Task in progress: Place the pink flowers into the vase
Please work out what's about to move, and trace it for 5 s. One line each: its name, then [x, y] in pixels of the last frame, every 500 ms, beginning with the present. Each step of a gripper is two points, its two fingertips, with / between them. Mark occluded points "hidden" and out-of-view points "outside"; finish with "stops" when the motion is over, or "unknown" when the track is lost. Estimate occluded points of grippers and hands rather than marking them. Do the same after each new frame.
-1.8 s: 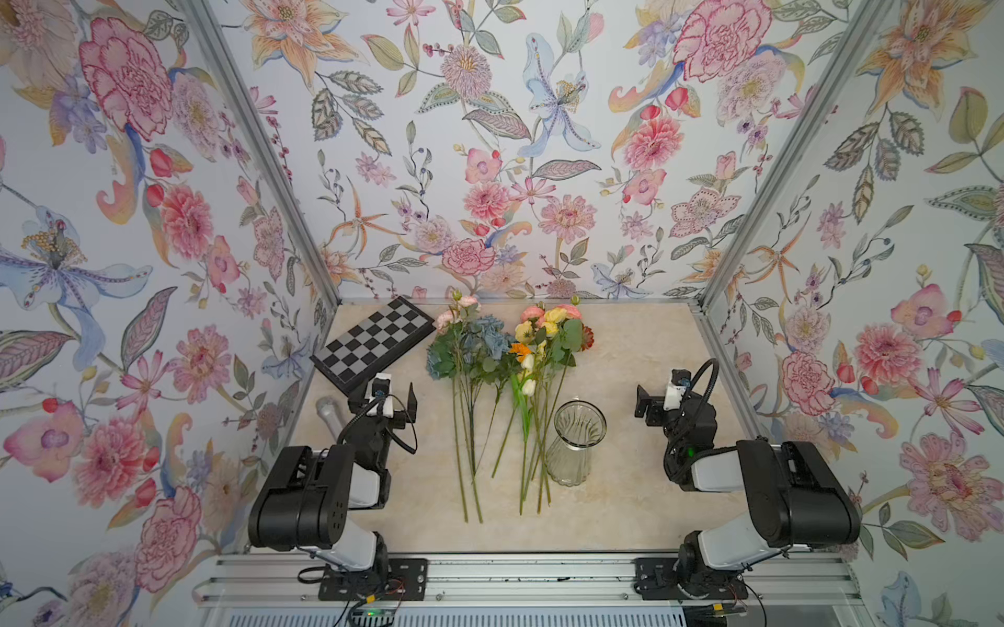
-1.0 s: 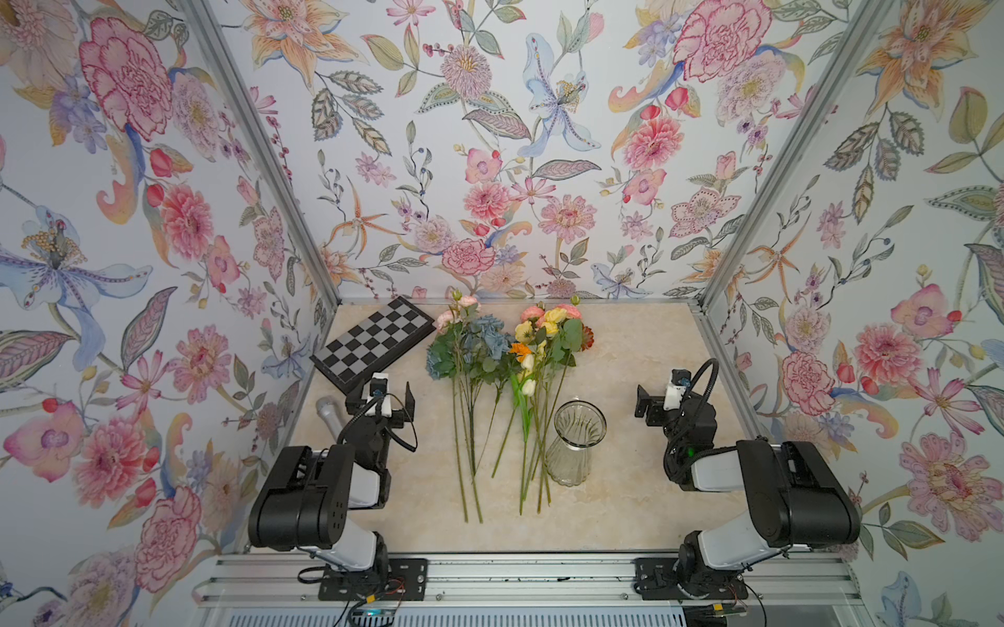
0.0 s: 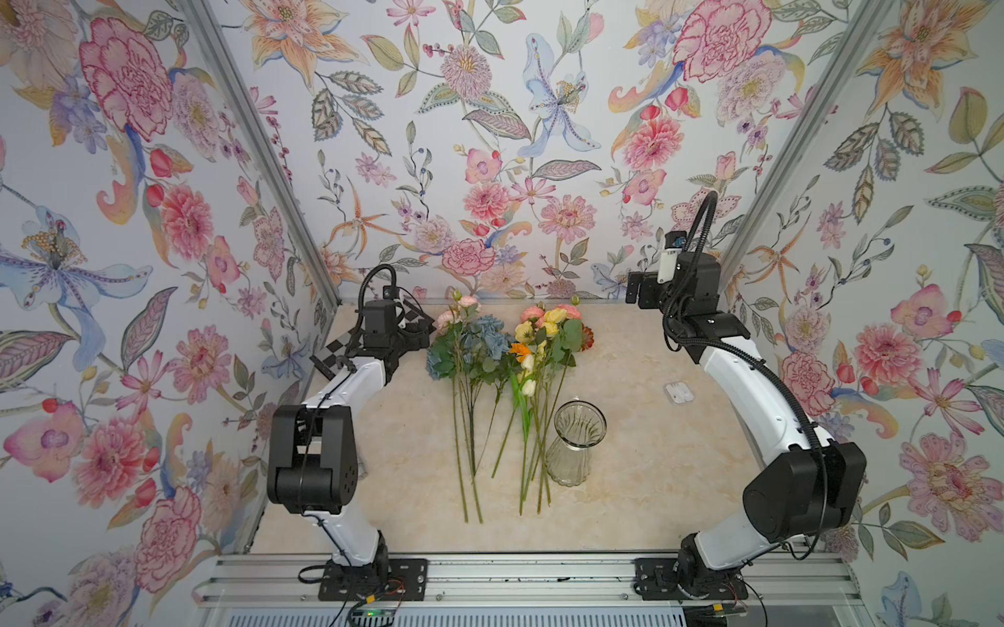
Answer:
pale pink rose stem: [458, 381] [458, 381] [460, 381] [463, 381] [463, 379] [463, 379] [463, 379] [463, 379] [460, 377] [461, 327] [464, 240]
robot's left gripper: [390, 326]/[425, 325] [435, 352]/[462, 353] [446, 368]/[465, 368] [456, 369]/[464, 368] [456, 346]/[462, 346] [446, 333]/[467, 331] [447, 364]/[468, 362] [456, 378]/[467, 377] [461, 379]/[463, 379] [462, 329]/[464, 329] [461, 256]/[464, 256]
robot's right gripper: [629, 275]/[674, 274] [559, 298]/[594, 291] [538, 310]/[572, 303] [537, 310]/[571, 303] [537, 310]/[571, 303] [536, 309]/[570, 302] [533, 311]/[566, 303] [531, 310]/[564, 303] [531, 310]/[564, 303] [530, 310]/[563, 302] [516, 308]/[542, 297]

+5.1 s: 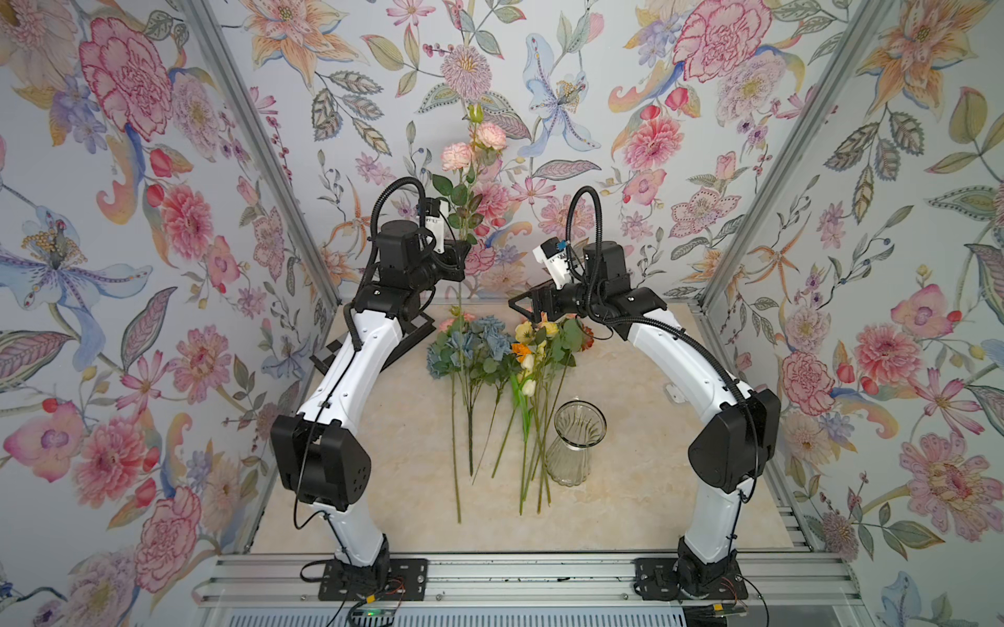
pale pink rose stem: [464, 215] [489, 190] [486, 187] [482, 185] [533, 162] [624, 142] [636, 161] [661, 174] [677, 178] [670, 196] [615, 265]
robot's left gripper: [468, 244]/[470, 244] [495, 232]/[496, 233] [496, 232]/[497, 233] [487, 231]/[492, 234] [448, 233]/[474, 235] [414, 299]/[449, 292] [405, 320]/[442, 314] [406, 342]/[442, 336] [410, 345]/[446, 339] stops
robot's right gripper: [509, 303]/[529, 292] [482, 280]/[494, 269] [477, 269]/[481, 266] [476, 269]/[477, 268] [510, 243]/[511, 242] [574, 232]/[575, 232] [587, 269]/[589, 269] [603, 280]/[605, 279] [609, 285]/[611, 284] [612, 293]/[613, 292] [578, 343]/[579, 342]

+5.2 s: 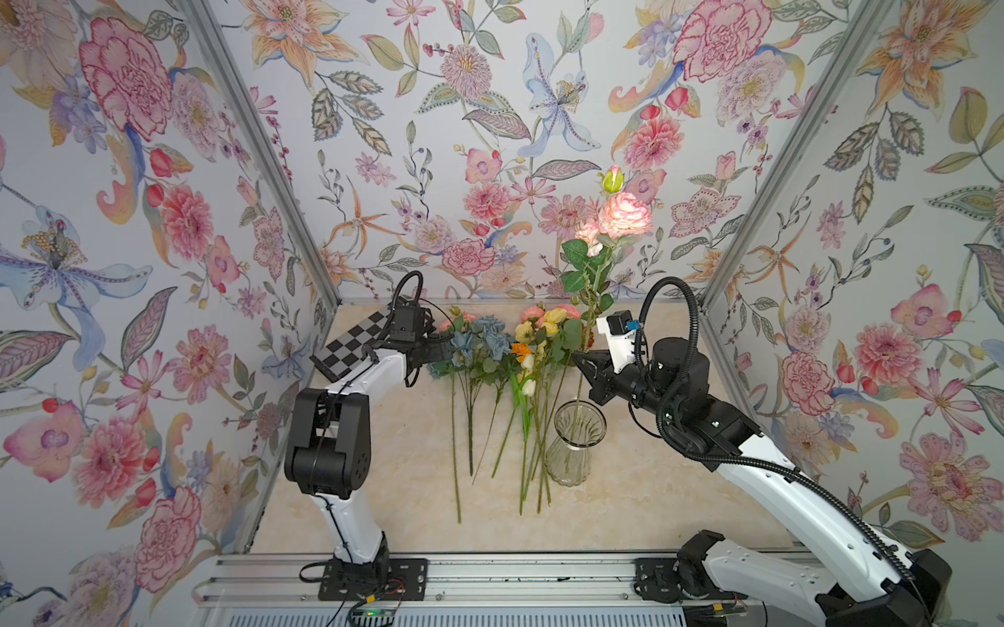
pale pink rose stem: [596, 288] [591, 300] [585, 309] [558, 318] [585, 314] stops
coral pink rose stem: [455, 387] [455, 387] [455, 387] [455, 387] [453, 387] [448, 385] [445, 367] [436, 299] [442, 213] [449, 194] [445, 194]
robot's left gripper: [412, 350]/[447, 345] [419, 355]/[454, 350] [422, 365]/[457, 360] [429, 379]/[459, 376] [436, 387]/[455, 385] [448, 386]/[453, 385] [445, 357]/[447, 357] [437, 301]/[439, 301] [441, 238]/[443, 238] [447, 257]/[449, 258] [444, 264]/[446, 265]
robot's right gripper: [572, 355]/[573, 355] [570, 364]/[572, 363] [569, 371]/[575, 368] [561, 382]/[590, 367] [591, 363]/[633, 348] [604, 353]/[650, 337] [592, 342]/[639, 323] [582, 315]/[628, 289] [535, 278]/[568, 248] [481, 238]/[499, 214] [441, 239]/[453, 217]

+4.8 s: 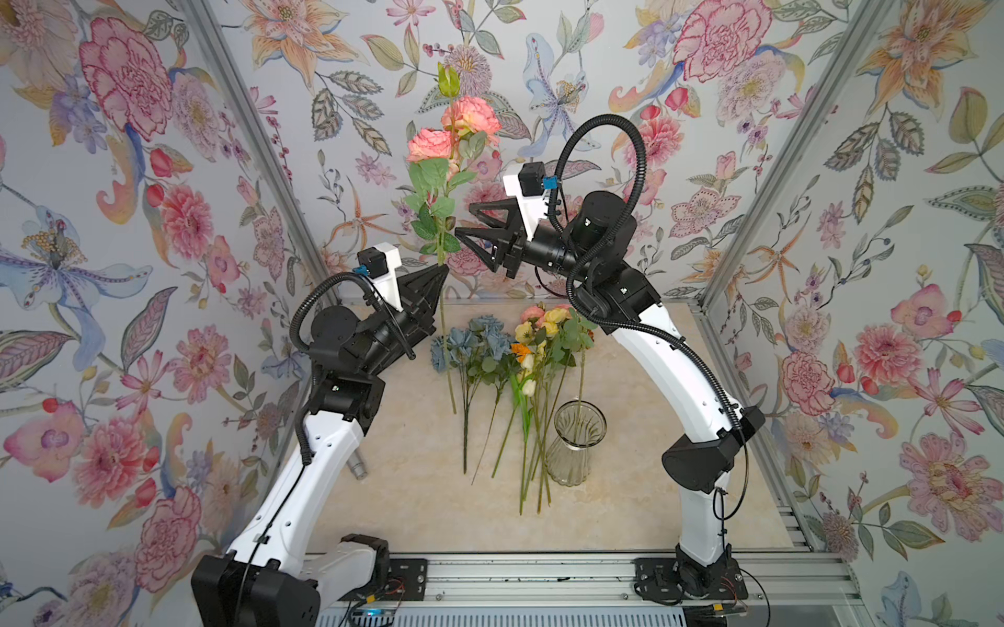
coral pink rose stem: [444, 196] [448, 193] [454, 191] [471, 187] [573, 168] [677, 188] [671, 249] [649, 293] [627, 317] [617, 318] [599, 311]
robot's left gripper: [444, 266]/[446, 267] [450, 266]/[452, 267] [456, 258]/[459, 260] [454, 259]/[486, 287] [446, 282]/[480, 310] [448, 296]/[483, 312] [465, 316]/[500, 327] [480, 329]/[513, 337] [496, 342]/[527, 351] [503, 341]/[533, 350] [522, 342]/[546, 351]
robot's right gripper: [455, 231]/[469, 208] [436, 242]/[443, 228] [441, 228]/[443, 225] [450, 226]/[452, 224] [542, 208]/[544, 205] [640, 236]/[643, 233] [661, 274]/[664, 271] [629, 320]/[631, 318] [611, 340]/[613, 339] [605, 346]/[618, 340] [604, 348]/[644, 331]

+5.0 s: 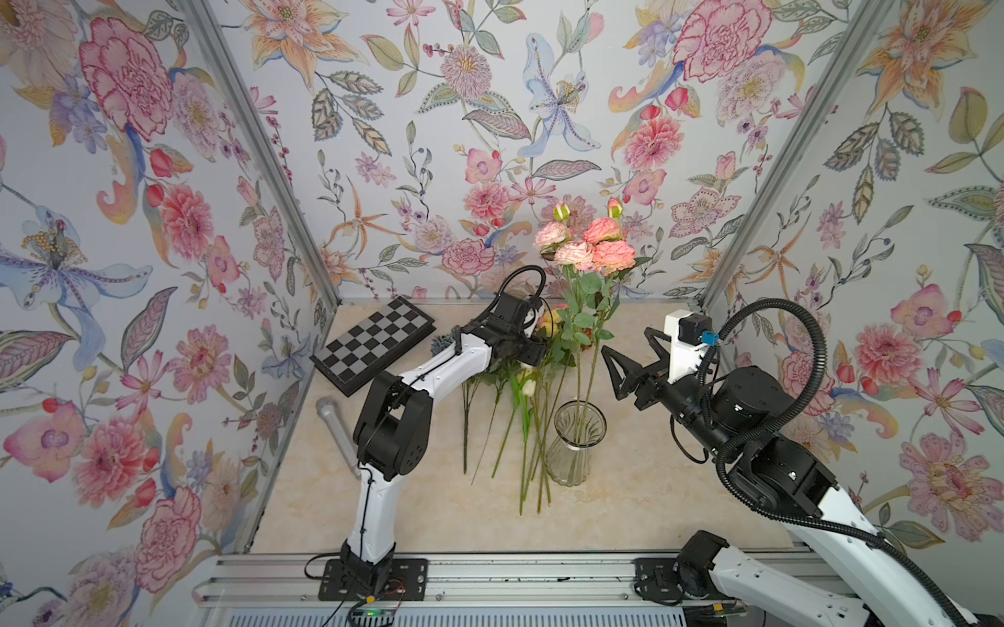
peach pink rose stem: [543, 384] [543, 384] [543, 384] [543, 384] [544, 382] [549, 363] [528, 303] [493, 246] [478, 192] [476, 194] [479, 201]
dark red flower stem: [565, 386] [565, 386] [565, 386] [565, 386] [570, 388] [596, 397] stops
white tulip stem: [525, 422] [525, 422] [525, 422] [525, 422] [522, 424] [505, 419] stops
robot's left gripper: [524, 342]/[546, 351] [541, 359]/[556, 365] [547, 376]/[559, 381] [550, 379]/[561, 384] [553, 383]/[557, 385] [545, 369]/[547, 369] [527, 305]/[529, 305] [495, 272]/[497, 272] [479, 263]/[481, 264] [477, 290]/[478, 292] [477, 300]/[479, 301]
robot's right gripper: [604, 348]/[645, 331] [611, 347]/[656, 332] [610, 350]/[655, 335] [608, 349]/[652, 335] [609, 349]/[653, 335] [605, 347]/[650, 333] [610, 334]/[655, 320] [586, 307]/[632, 284] [524, 277]/[557, 254] [473, 263]/[491, 245] [456, 262]/[462, 255]

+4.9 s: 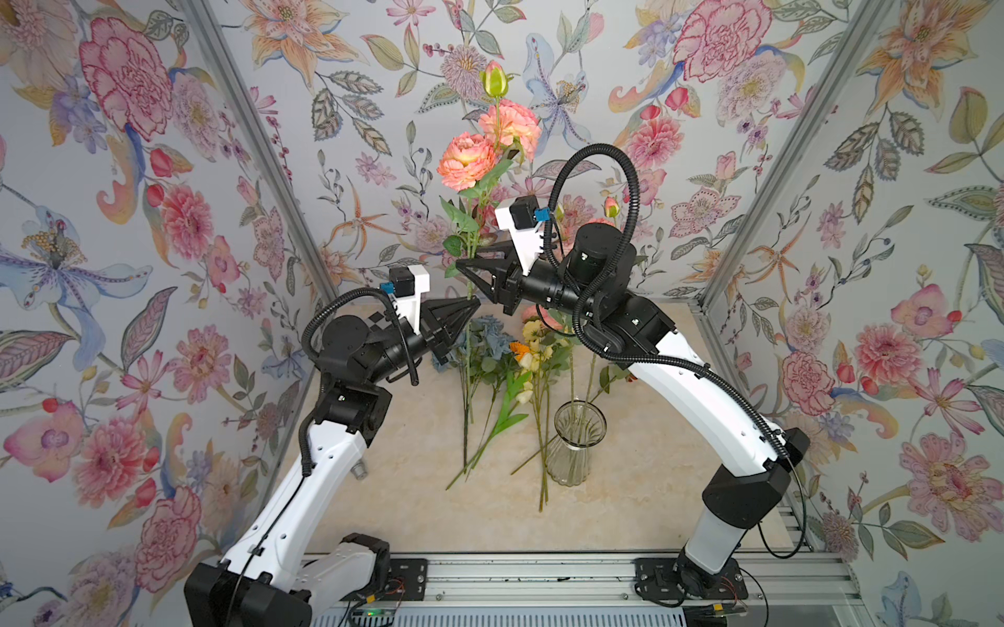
peach pink rose stem: [479, 201] [479, 204] [550, 201] [674, 198] [701, 225] [637, 291] [611, 319] [622, 320] stops
robot's left gripper: [478, 300]/[479, 302] [471, 293]/[485, 310] [453, 288]/[487, 313] [455, 308]/[489, 314] [478, 311]/[511, 316] [491, 325]/[524, 330] [500, 339]/[532, 347] [512, 351]/[544, 363] [527, 373]/[546, 380] [534, 391]/[547, 396] [539, 393]/[548, 396]
robot's right gripper: [457, 263]/[466, 252] [456, 262]/[458, 259] [505, 262]/[508, 260] [623, 252]/[626, 249] [649, 264]/[653, 262] [598, 329]/[601, 327] [589, 357]/[593, 354] [584, 368]/[615, 353] [594, 370]/[637, 350] stops

